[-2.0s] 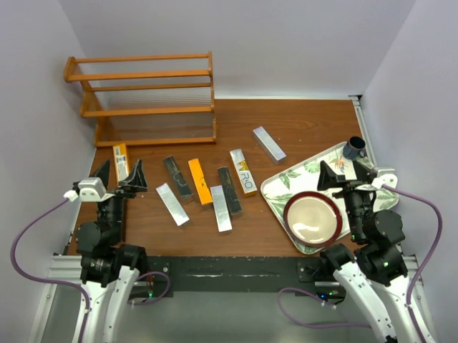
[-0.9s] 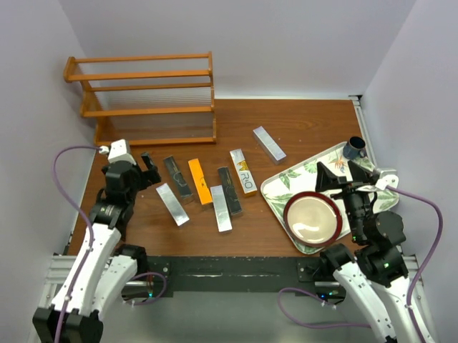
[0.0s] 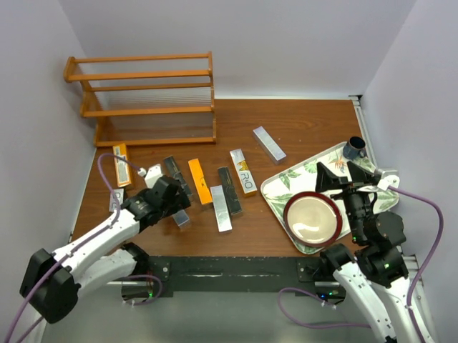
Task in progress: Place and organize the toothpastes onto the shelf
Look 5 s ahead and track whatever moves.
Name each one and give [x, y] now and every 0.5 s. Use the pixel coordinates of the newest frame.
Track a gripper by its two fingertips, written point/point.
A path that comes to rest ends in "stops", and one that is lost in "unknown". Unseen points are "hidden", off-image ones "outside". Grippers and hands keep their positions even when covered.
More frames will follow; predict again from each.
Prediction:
black toothpaste box: [178, 179] [178, 179] [179, 179] [180, 179] [181, 178] [164, 155] [153, 147] [142, 139] [136, 136] [121, 139] [122, 134]
orange toothpaste box with white label: [122, 166] [122, 166] [122, 166] [122, 166] [122, 166] [122, 166] [122, 166] [122, 166] [122, 166] [115, 170] [112, 171]
robot's left gripper: [163, 209]/[186, 200] [173, 195]/[192, 188] [179, 194]/[192, 189] [181, 193]/[192, 189] [179, 191]/[189, 189] [159, 167]/[169, 166] [139, 160]/[149, 160] [129, 152]/[139, 152] [132, 146]/[141, 146] [116, 152]/[125, 151] [118, 144]/[127, 143]
robot's right gripper: [319, 161]/[348, 160] [319, 161]/[348, 160] [319, 161]/[348, 160] [319, 161]/[348, 160] [319, 161]/[348, 160] [320, 162]/[349, 160] [321, 165]/[349, 162] [318, 170]/[345, 164] stops

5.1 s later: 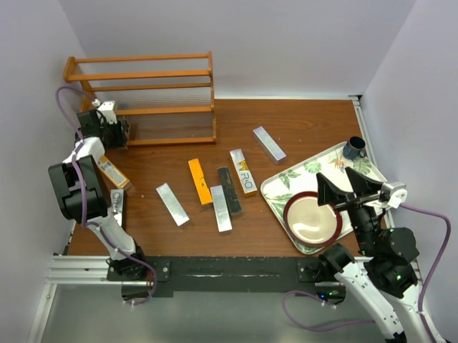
robot's left gripper: [117, 140]/[126, 139] [118, 142]/[127, 142] [114, 139]/[130, 139] [106, 141]/[129, 136] [131, 156]/[154, 147] [173, 178]/[196, 171] [217, 197]/[242, 193] [231, 205]/[250, 202] [228, 209]/[247, 205] stops
robot's right gripper: [319, 171]/[346, 165] [317, 171]/[344, 165] [317, 171]/[344, 165] [317, 171]/[344, 165] [317, 171]/[345, 165] [303, 167]/[331, 162] stops

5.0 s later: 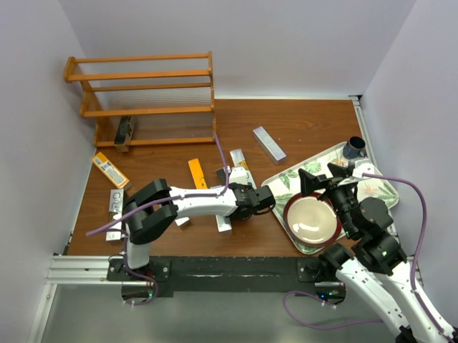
black toothpaste box: [230, 191] [229, 191] [227, 183] [215, 171] [188, 158] [161, 145] [151, 138] [152, 134] stops
robot's left gripper: [231, 208]/[245, 205] [231, 208]/[242, 206] [222, 207]/[233, 206] [203, 182]/[215, 182] [166, 170]/[178, 170] [146, 156]/[157, 156] [144, 144]/[154, 144] [147, 144]/[157, 145] [147, 142]/[157, 143] [147, 139]/[157, 140] [145, 138]/[158, 139]

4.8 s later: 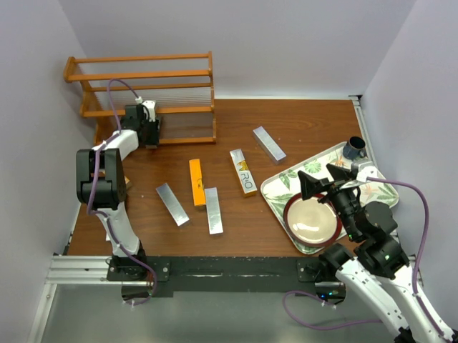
black and silver toothpaste box: [117, 214] [117, 214] [117, 214] [117, 214] [120, 213] [127, 211] [135, 209] [148, 203] [158, 188] [160, 184] [160, 184]
robot's left gripper: [147, 139]/[157, 140] [142, 136]/[161, 138] [128, 143]/[152, 139] [113, 189]/[137, 179] [101, 205]/[122, 191] [114, 208]/[135, 195] [130, 203]/[147, 195] [143, 195]/[153, 191] [153, 180]/[164, 176] [143, 183]/[165, 176] [148, 207]/[171, 200]

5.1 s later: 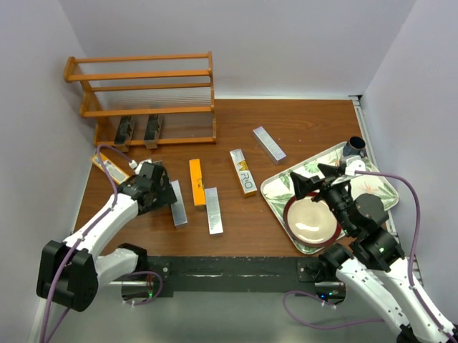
black and silver toothpaste box: [160, 184] [160, 184] [160, 184] [160, 184] [162, 183] [172, 165] [182, 142] [182, 131] stops
robot's left gripper: [149, 209]/[172, 201] [148, 207]/[165, 199] [150, 208]/[167, 201] [154, 205]/[168, 200] [159, 205]/[169, 203] [165, 186]/[176, 184] [168, 158]/[179, 158] [175, 145]/[185, 145] [177, 138]/[186, 138] [174, 139]/[190, 138] [166, 140]/[189, 138]

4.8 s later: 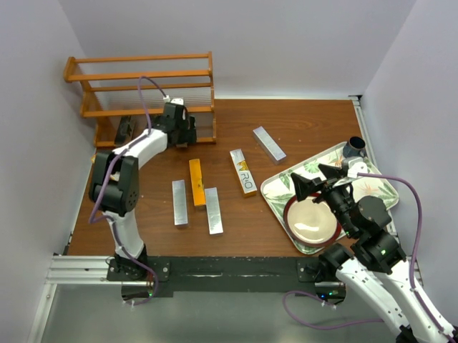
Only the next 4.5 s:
orange toothpaste box with white label: [112, 170] [112, 170] [112, 170] [112, 170] [112, 170] [108, 169] [105, 168] [111, 140] [126, 121] [126, 106]
robot's left gripper: [170, 139]/[192, 139] [155, 152]/[179, 147] [119, 186]/[141, 172] [112, 191]/[129, 173] [115, 191]/[129, 176] [117, 189]/[125, 180] [108, 190]/[117, 180] [107, 165]/[119, 158] [116, 139]/[129, 137] [114, 123]/[126, 122]

